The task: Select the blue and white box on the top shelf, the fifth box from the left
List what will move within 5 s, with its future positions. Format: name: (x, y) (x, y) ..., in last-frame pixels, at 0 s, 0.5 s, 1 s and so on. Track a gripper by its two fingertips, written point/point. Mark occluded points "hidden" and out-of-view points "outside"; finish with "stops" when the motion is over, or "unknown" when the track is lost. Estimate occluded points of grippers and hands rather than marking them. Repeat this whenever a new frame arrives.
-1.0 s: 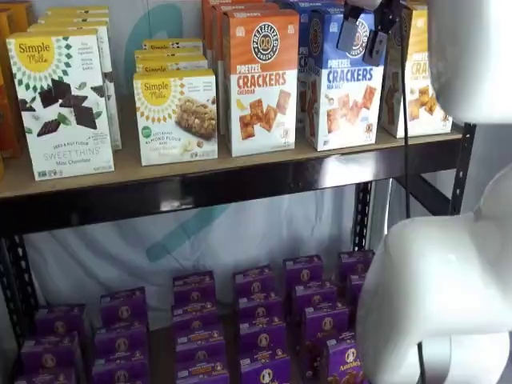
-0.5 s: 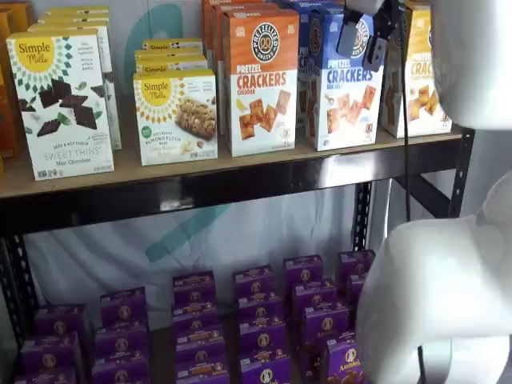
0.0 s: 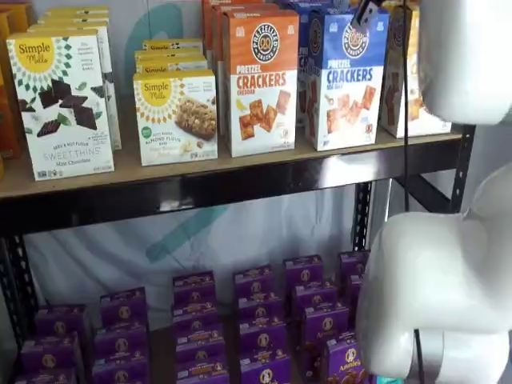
blue and white pretzel crackers box: (346, 78) (346, 78) (346, 78) (347, 78) (347, 78) (348, 78) (348, 78) (349, 78) (350, 78) (360, 81) (374, 94)
robot gripper: (353, 22)/(361, 30) (346, 6)/(354, 12) (343, 12)/(350, 21) (343, 23)/(349, 34) (344, 29)/(352, 40) (345, 34)/(354, 45) (346, 38)/(356, 50) (346, 38)/(356, 50) (347, 37)/(357, 48) (357, 37)/(367, 48) (372, 50)/(383, 62)

